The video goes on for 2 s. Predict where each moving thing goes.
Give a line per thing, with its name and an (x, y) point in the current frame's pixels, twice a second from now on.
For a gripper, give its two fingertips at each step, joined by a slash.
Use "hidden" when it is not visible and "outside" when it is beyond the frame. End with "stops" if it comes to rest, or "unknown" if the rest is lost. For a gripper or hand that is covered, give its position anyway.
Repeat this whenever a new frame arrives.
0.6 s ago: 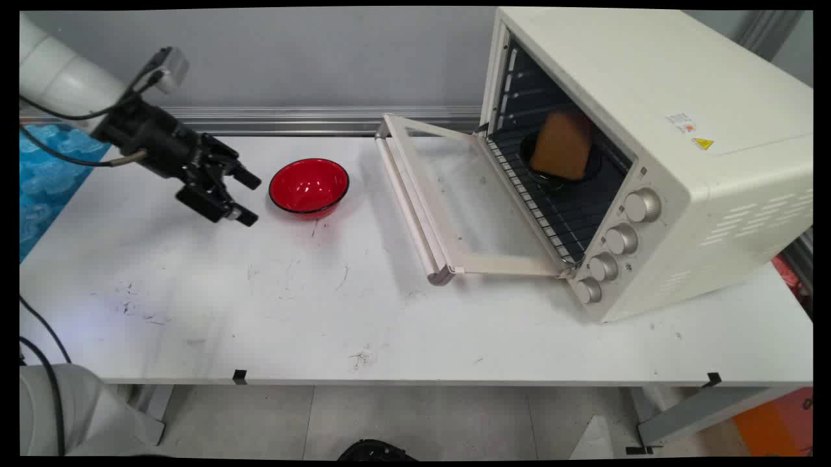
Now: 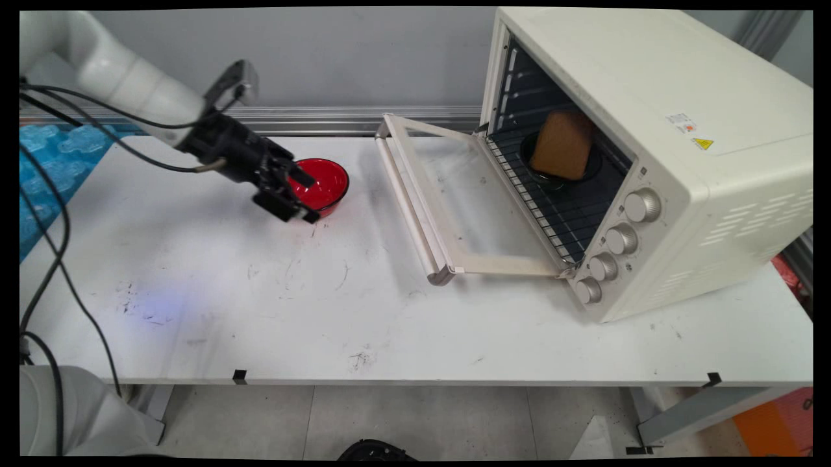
black robot gripper: (316, 218)/(313, 183) (359, 223)/(353, 190) (385, 224)/(382, 204) (401, 217)/(400, 209) (414, 206)/(413, 200)

